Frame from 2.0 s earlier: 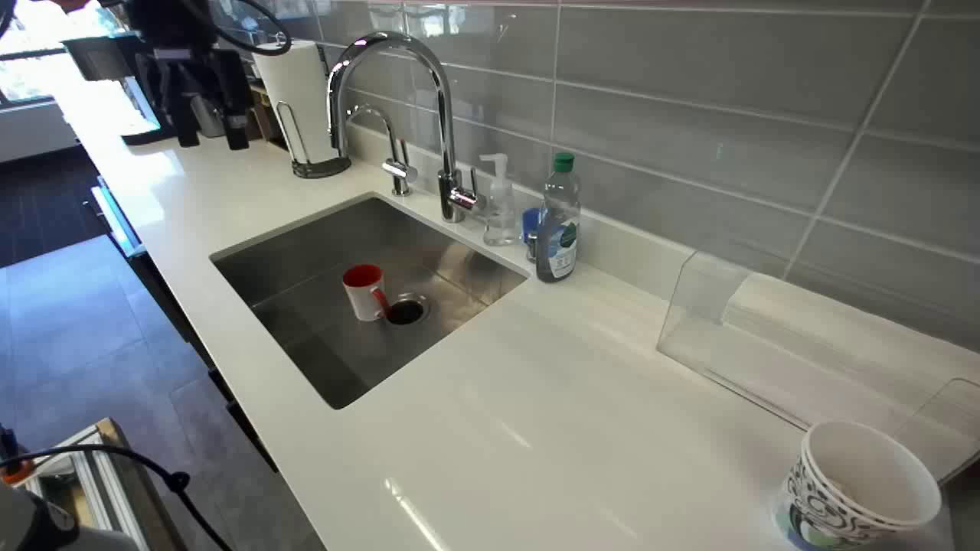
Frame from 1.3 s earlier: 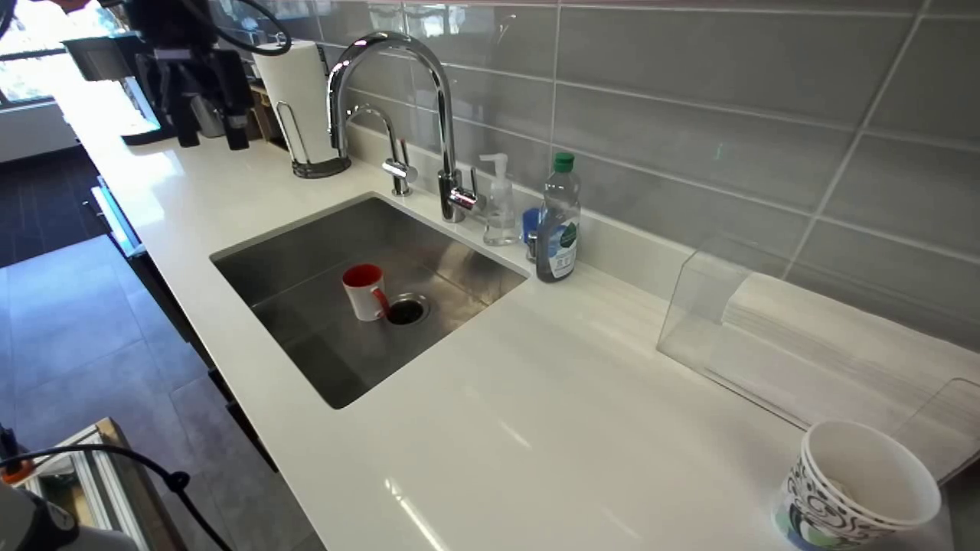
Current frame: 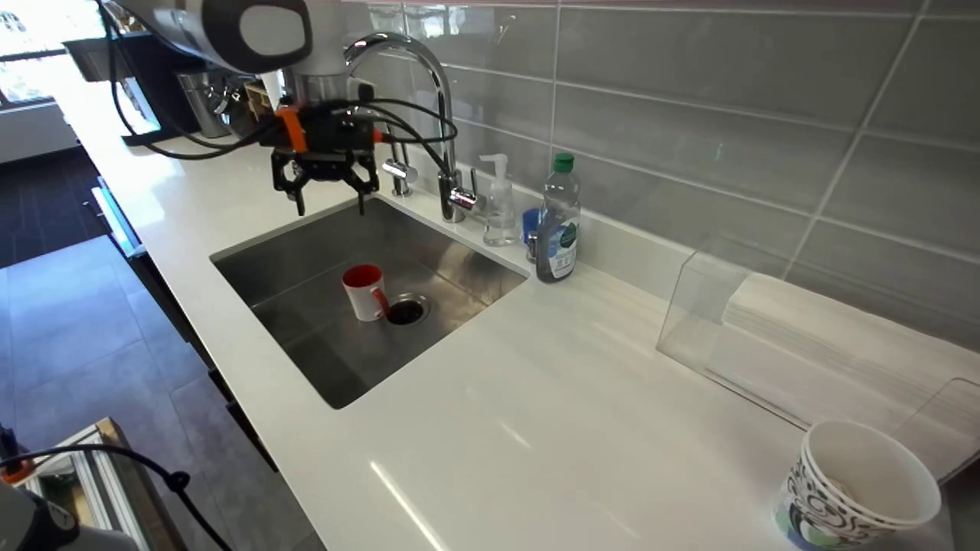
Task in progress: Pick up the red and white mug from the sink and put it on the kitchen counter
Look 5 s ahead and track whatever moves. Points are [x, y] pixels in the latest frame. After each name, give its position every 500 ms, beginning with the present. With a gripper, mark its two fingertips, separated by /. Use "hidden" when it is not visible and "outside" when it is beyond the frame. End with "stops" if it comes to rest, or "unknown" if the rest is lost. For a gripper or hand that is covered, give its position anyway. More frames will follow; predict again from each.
gripper: [362, 213]/[307, 213] [374, 229]/[323, 226] [371, 235]/[320, 236] [402, 244]/[356, 253] [397, 272]/[351, 277] [397, 272]/[352, 277] [394, 277]/[351, 289] [393, 282]/[356, 303] [396, 296]/[366, 316] [392, 298]/[373, 313] [391, 302]/[377, 314]

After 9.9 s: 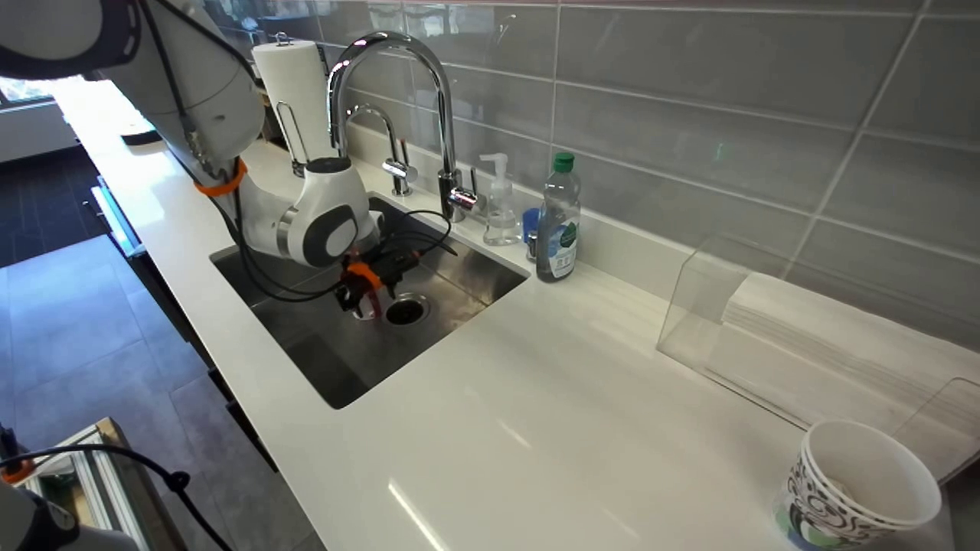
gripper: [391, 297]/[361, 314] [386, 304]/[370, 313] [381, 308]/[374, 312] [379, 309]/[371, 313] [372, 311]/[364, 314] [373, 299]/[365, 302] [375, 301]/[367, 304] [375, 309]/[367, 312] [375, 317]/[367, 320] [381, 315]/[364, 321] [395, 310]/[358, 323]

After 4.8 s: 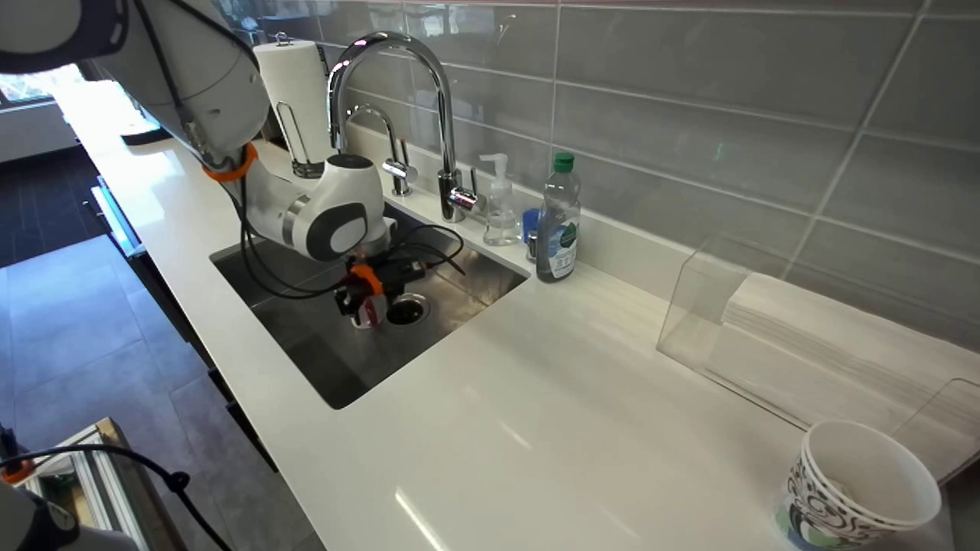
red and white mug: [363, 300] [363, 300] [363, 300] [363, 300] [363, 298] [362, 294] [362, 290] [362, 284] [369, 273] [385, 264] [405, 262]
gripper: [389, 311]/[360, 322] [394, 312]/[361, 324] [387, 315]/[364, 323] [381, 318]/[369, 322] [380, 319]/[372, 322] [374, 317]/[366, 319] [374, 311]/[366, 314] [374, 309]/[365, 312] [379, 298]/[369, 300] [392, 299]/[382, 300] [403, 296]/[392, 296]

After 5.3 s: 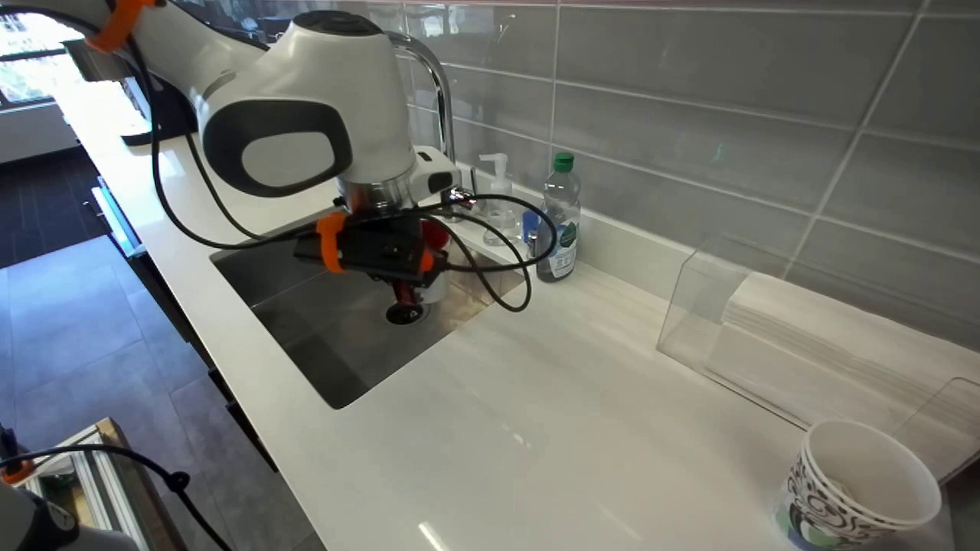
red and white mug: [420, 263] [455, 280] [488, 303] [518, 325] [539, 340] stops
gripper: [415, 300]/[404, 298] [442, 324]/[431, 320] [465, 346]/[454, 340] [494, 376]/[484, 369] [513, 383]/[502, 376] [535, 377]/[503, 357] [537, 368]/[486, 333] [499, 353]/[452, 310] [422, 306]/[385, 266] [322, 241]/[299, 212] [311, 235]/[290, 206]

